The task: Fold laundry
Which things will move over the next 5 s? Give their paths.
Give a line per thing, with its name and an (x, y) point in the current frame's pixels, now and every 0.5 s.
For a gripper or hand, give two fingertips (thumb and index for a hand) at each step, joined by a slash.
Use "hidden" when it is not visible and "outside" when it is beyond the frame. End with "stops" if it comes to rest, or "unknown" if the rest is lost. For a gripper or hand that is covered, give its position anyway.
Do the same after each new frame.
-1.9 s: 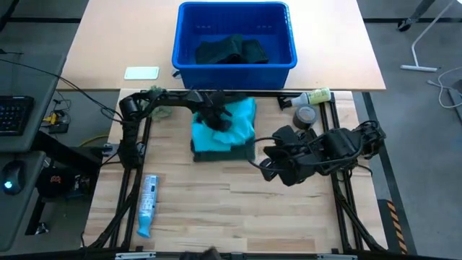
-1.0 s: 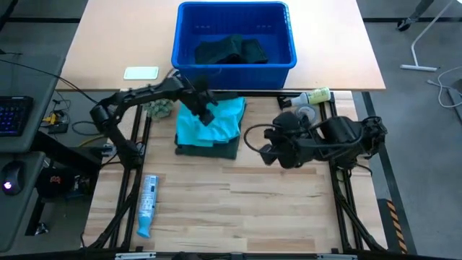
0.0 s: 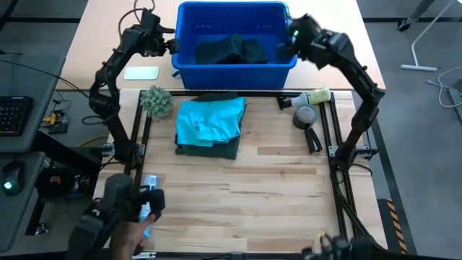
blue plastic bin: (234, 45) (234, 45) (234, 45) (234, 45) (236, 44) (232, 54) (231, 67) (234, 72) (240, 72) stops
dark denim jeans: (232, 53) (232, 53) (232, 53) (232, 53) (235, 53) (230, 61) (230, 74) (231, 78) (237, 79) (239, 79) (247, 60)
folded turquoise garment: (209, 121) (209, 121) (209, 121) (209, 121) (209, 121) (209, 121) (209, 122) (211, 123) (219, 124) stops
folded dark green garment: (209, 127) (209, 127) (209, 127) (209, 127) (209, 127) (209, 127) (209, 128) (211, 129) (218, 130) stops
hand on the left: (154, 216)/(143, 209) (164, 214)/(152, 207) (164, 215)/(152, 207) (158, 217)/(149, 209) (154, 216)/(145, 208) (147, 240)/(140, 232) outside outside outside outside outside
hand on the right: outside (319, 236)/(334, 230) (300, 206)/(315, 200) (300, 204)/(315, 200) (305, 222)/(319, 216) (310, 250)/(322, 244) outside outside (237, 246)/(255, 240) (231, 248)/(248, 243) (263, 249)/(278, 243)
robot's left gripper: (165, 52)/(174, 51) (171, 61)/(180, 61) (172, 62)/(182, 63) (173, 60)/(181, 62) (178, 54)/(181, 54) (170, 62)/(173, 63) (166, 87)/(173, 89) (170, 89)/(181, 93) (179, 89)/(190, 94) (181, 89)/(191, 94) (179, 83)/(190, 89)
robot's right gripper: (289, 47)/(300, 45) (301, 35)/(311, 34) (292, 50)/(301, 50) (289, 56)/(295, 55) (288, 53)/(291, 52) (287, 70)/(291, 70) (284, 84)/(291, 81) (282, 48)/(296, 49) (238, 68)/(249, 71) (232, 82)/(243, 83) (238, 60)/(239, 60)

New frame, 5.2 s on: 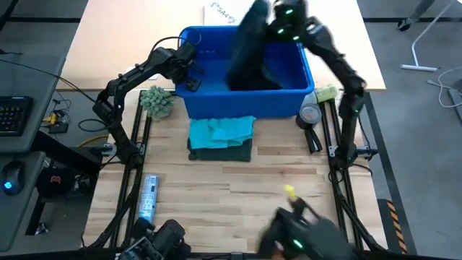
blue plastic bin: (243, 72) (244, 71) (246, 72) (248, 73) (248, 73) (248, 73) (248, 73) (248, 73) (246, 71) (245, 61) (245, 47)
dark denim jeans: (250, 52) (280, 66) (276, 106) (266, 145) (260, 164) (244, 172) (239, 176) stops
robot's left gripper: (178, 79)/(188, 85) (179, 74)/(190, 81) (181, 73)/(193, 77) (158, 54)/(169, 60) (164, 53)/(175, 61) (169, 56)/(179, 65) (182, 82)/(189, 90) (216, 122)/(217, 127) (219, 115)/(220, 115) (219, 90)/(219, 90) (204, 81)/(204, 81)
robot's right gripper: (252, 33)/(252, 33) (288, 33)/(288, 33) (278, 115)/(278, 114) (251, 145)/(251, 145) (226, 168)/(227, 166) (224, 187)/(226, 180) (246, 139)/(246, 138) (270, 107)/(270, 107) (265, 115)/(265, 115) (271, 86)/(271, 86) (267, 79)/(267, 79)

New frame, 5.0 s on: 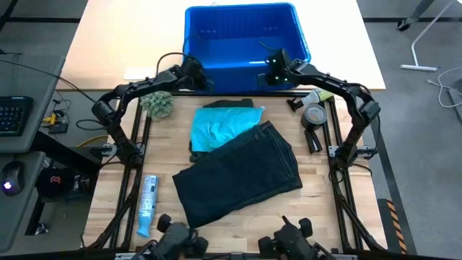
dark denim jeans: (238, 176) (238, 176) (238, 176) (238, 177) (235, 182) (231, 187) (235, 186) (235, 185) (234, 187) (231, 193) (228, 199)
folded turquoise garment: (224, 129) (224, 129) (224, 129) (224, 130) (224, 133) (226, 136) (227, 135) (230, 129) (233, 124) (237, 122) (241, 119)
folded dark green garment: (223, 134) (223, 134) (223, 134) (223, 134) (222, 137) (223, 139) (224, 138) (227, 133) (231, 129) (235, 127) (239, 125)
robot's left gripper: (204, 81)/(204, 81) (211, 124)/(211, 124) (216, 157)/(216, 157) (229, 174)/(229, 174) (223, 194)/(223, 194) (219, 192)/(219, 192) (224, 190)/(224, 190) (224, 189)/(224, 189) (221, 197)/(221, 197) (218, 207)/(218, 207) (219, 208)/(219, 208)
robot's right gripper: (267, 79)/(267, 79) (275, 111)/(275, 111) (277, 138)/(277, 138) (274, 135)/(274, 135) (276, 147)/(276, 147) (281, 158)/(281, 158) (237, 136)/(237, 136) (226, 143)/(226, 143) (232, 124)/(232, 124) (239, 127)/(239, 127) (240, 127)/(240, 127)

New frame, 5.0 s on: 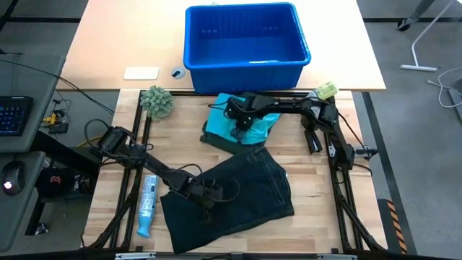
dark denim jeans: (228, 199) (228, 199) (228, 199) (228, 199) (231, 194) (234, 195) (240, 194) (246, 192) stops
robot's left gripper: (219, 208)/(219, 208) (227, 184)/(227, 184) (201, 199)/(201, 199) (195, 216)/(195, 216) (187, 194)/(187, 194) (193, 177)/(193, 177) (206, 181)/(206, 181) (183, 175)/(183, 175) (180, 187)/(182, 187) (178, 188)/(186, 187) (182, 187)/(190, 185)
robot's right gripper: (240, 127)/(240, 127) (242, 123)/(242, 123) (258, 166)/(258, 166) (264, 185)/(264, 185) (271, 187)/(271, 187) (272, 200)/(272, 200) (285, 190)/(285, 190) (283, 172)/(283, 172) (285, 170)/(285, 170) (299, 167)/(299, 167) (329, 173)/(329, 173)

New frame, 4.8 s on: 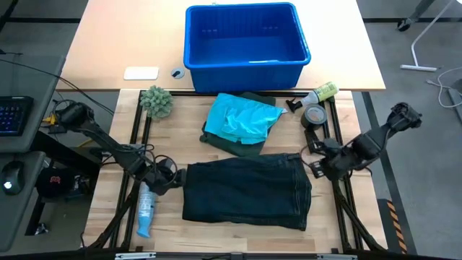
dark denim jeans: (248, 191) (248, 191) (248, 191) (247, 191) (247, 190) (243, 186) (235, 180) (230, 176) (237, 177) (246, 180) (246, 183)
robot's left gripper: (178, 186)/(187, 184) (185, 195)/(193, 193) (185, 197)/(193, 196) (189, 198)/(189, 198) (196, 193)/(196, 193) (197, 175)/(197, 175) (196, 159)/(196, 159) (200, 152)/(200, 152) (220, 153)/(220, 153) (248, 165)/(248, 165) (258, 177)/(260, 176)
robot's right gripper: (320, 168)/(320, 168) (334, 191)/(334, 191) (322, 193)/(322, 193) (316, 189)/(316, 189) (311, 188)/(311, 188) (300, 187)/(300, 187) (267, 177)/(267, 177) (276, 183)/(276, 183) (279, 176)/(279, 176) (278, 172)/(278, 172) (277, 171)/(277, 171)

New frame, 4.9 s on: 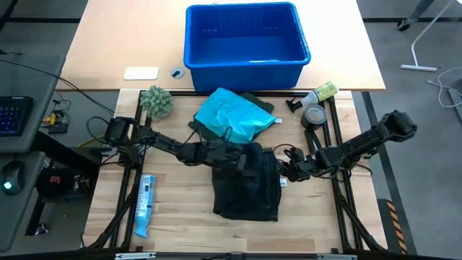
robot's left gripper: (257, 177)/(259, 176) (258, 178)/(260, 177) (252, 171)/(252, 171) (251, 195)/(251, 195) (239, 136)/(239, 136) (224, 109)/(228, 114) (201, 103)/(202, 103) (191, 100)/(191, 100) (195, 106)/(198, 107) (190, 112)/(197, 114) (208, 116)/(213, 114)
robot's right gripper: (277, 171)/(277, 171) (277, 169)/(277, 169) (285, 155)/(285, 155) (283, 133)/(283, 133) (279, 114)/(279, 114) (273, 123)/(275, 122) (286, 136)/(286, 136) (281, 135)/(281, 135) (274, 138)/(276, 138) stops

